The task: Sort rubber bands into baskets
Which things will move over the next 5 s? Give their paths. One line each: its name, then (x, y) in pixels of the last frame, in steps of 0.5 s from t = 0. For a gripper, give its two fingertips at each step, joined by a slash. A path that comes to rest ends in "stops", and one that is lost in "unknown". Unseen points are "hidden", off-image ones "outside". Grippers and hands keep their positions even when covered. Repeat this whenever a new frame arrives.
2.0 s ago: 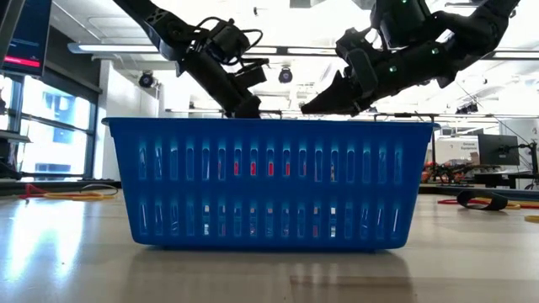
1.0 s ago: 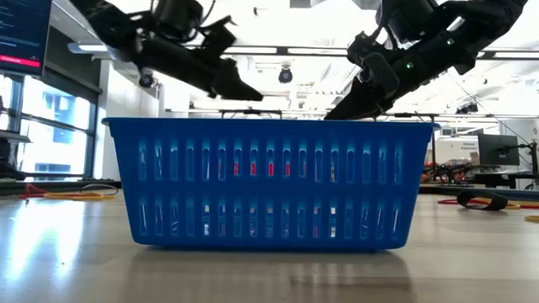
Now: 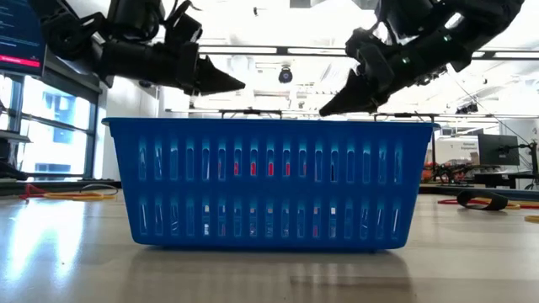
robot's left gripper: (245, 83)/(245, 83) (240, 80)/(240, 80) (237, 84)/(237, 84) (237, 85)/(237, 85) (236, 90)/(236, 90) (237, 89)/(237, 89) (237, 88)/(237, 88) (237, 88)/(237, 88) (237, 88)/(237, 88) (232, 92)/(232, 92) (205, 87)/(205, 87)
robot's right gripper: (319, 112)/(319, 112) (348, 130)/(349, 131) (363, 157)/(367, 157) (361, 183)/(365, 182) (360, 198)/(364, 198) (353, 191)/(354, 191) (305, 130)/(305, 130) (276, 142)/(276, 142) (274, 143)/(277, 143) (272, 136)/(272, 136) (296, 117)/(296, 117)

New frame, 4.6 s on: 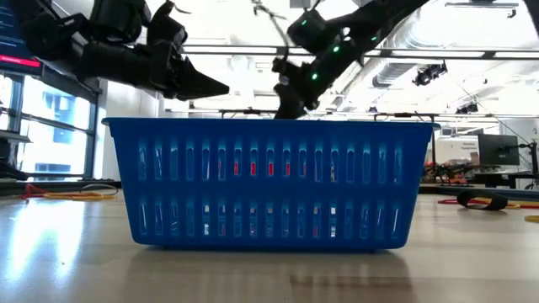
red rubber band: hidden hidden hidden hidden hidden hidden hidden hidden (308, 68) (307, 98) (307, 128)
robot's left gripper: (228, 88)/(228, 88) (201, 89)/(201, 89) (205, 91)/(205, 91) (205, 92)/(205, 92) (206, 89)/(206, 89) (205, 92)/(205, 92) stops
robot's right gripper: (272, 126)/(273, 126) (305, 117)/(305, 117) (342, 152)/(345, 151) (351, 182)/(357, 182) (354, 196)/(356, 196) (336, 170)/(336, 170) (316, 109)/(316, 109) (312, 32)/(312, 32) (285, 5)/(285, 5) (270, 29)/(270, 29) (284, 93)/(284, 93)

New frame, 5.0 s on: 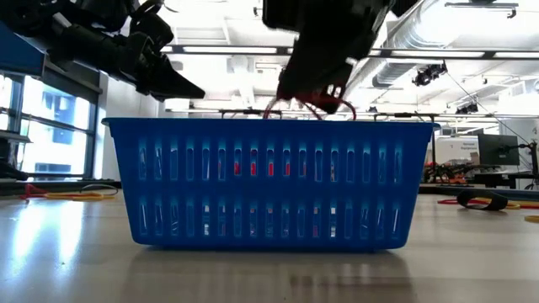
black rubber band: (482, 200) (482, 200) (482, 200) (482, 200) (482, 200) (482, 200) (482, 200) (486, 202) (459, 185) (367, 125) (283, 120)
red rubber band: (307, 128) (301, 169) (295, 209) (293, 226) stops
robot's left gripper: (204, 94)/(204, 94) (204, 94)/(204, 94) (204, 94)/(204, 94) (204, 94)/(204, 94) (203, 96)/(203, 96) (203, 96)/(203, 96) (203, 81)/(203, 81) stops
robot's right gripper: (284, 93)/(284, 93) (289, 120)/(289, 120) (293, 113)/(292, 129) (296, 98)/(295, 99) (314, 89)/(314, 89) (398, 132)/(398, 132) (457, 159)/(461, 159) (483, 200)/(490, 198) (487, 208)/(488, 207) (366, 123)/(366, 123) (286, 121)/(286, 121)

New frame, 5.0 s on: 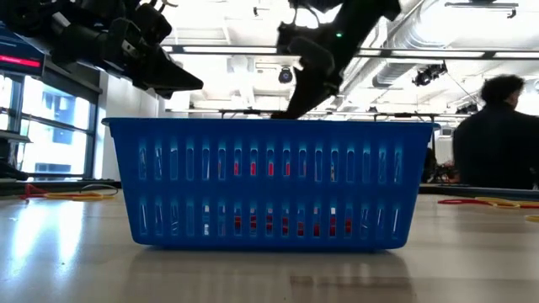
robot's left gripper: (202, 84)/(202, 84) (202, 85)/(202, 85) (201, 87)/(201, 87) (201, 87)/(201, 87) (200, 90)/(200, 90) (200, 91)/(200, 91) (200, 91)/(200, 91) (198, 98)/(198, 98) (196, 118)/(196, 118) (182, 127)/(182, 127) (159, 157)/(159, 157)
robot's right gripper: (286, 121)/(286, 121) (280, 152)/(280, 152) (275, 158)/(275, 158) (267, 146)/(269, 146) (269, 146)/(270, 146) (264, 126)/(264, 126) (248, 114)/(248, 114) (281, 101)/(281, 101) (345, 117)/(345, 117) stops

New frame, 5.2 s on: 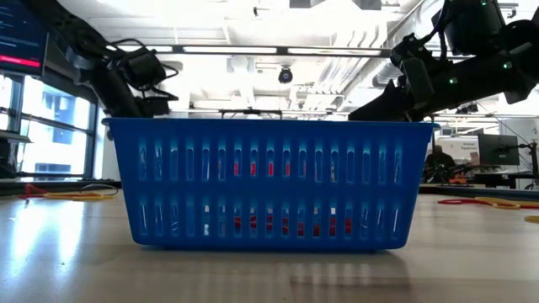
red rubber band: hidden hidden hidden hidden hidden hidden hidden hidden (184, 134) (200, 101) (214, 68)
robot's left gripper: (158, 163)/(160, 163) (162, 165)/(166, 166) (172, 174)/(175, 175) (163, 186)/(166, 188) (165, 189)/(167, 190) (164, 185)/(164, 185) (173, 147)/(173, 147) (172, 117)/(172, 117) (187, 99)/(187, 99) (204, 59)/(204, 59) (226, 18)/(226, 18)

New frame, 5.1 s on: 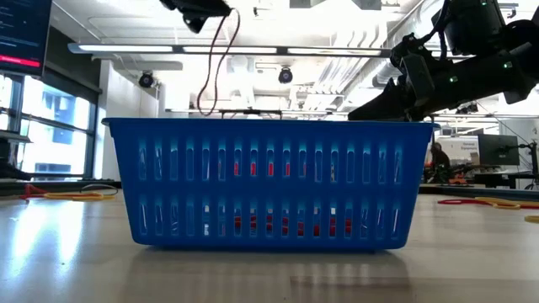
red rubber band: (217, 61) (244, 47) (264, 50) (272, 79) (264, 111) (241, 146) (227, 177) (227, 198) (226, 218) stops
robot's left gripper: (230, 11)/(230, 11) outside outside (289, 6)/(289, 6) (265, 53)/(265, 53) (264, 95)/(264, 95) (258, 133)/(258, 133) (267, 114)/(267, 114) (282, 122)/(269, 106) (295, 77)/(295, 77) (213, 59)/(213, 59)
robot's right gripper: (348, 117)/(348, 117) (348, 117)/(348, 117) (348, 117)/(348, 117) (349, 117)/(349, 117) (350, 119)/(350, 119) (350, 119)/(350, 119) (350, 120)/(350, 120) (350, 120)/(350, 120) (351, 120)/(351, 120) (353, 128)/(353, 128) (354, 131)/(354, 131)

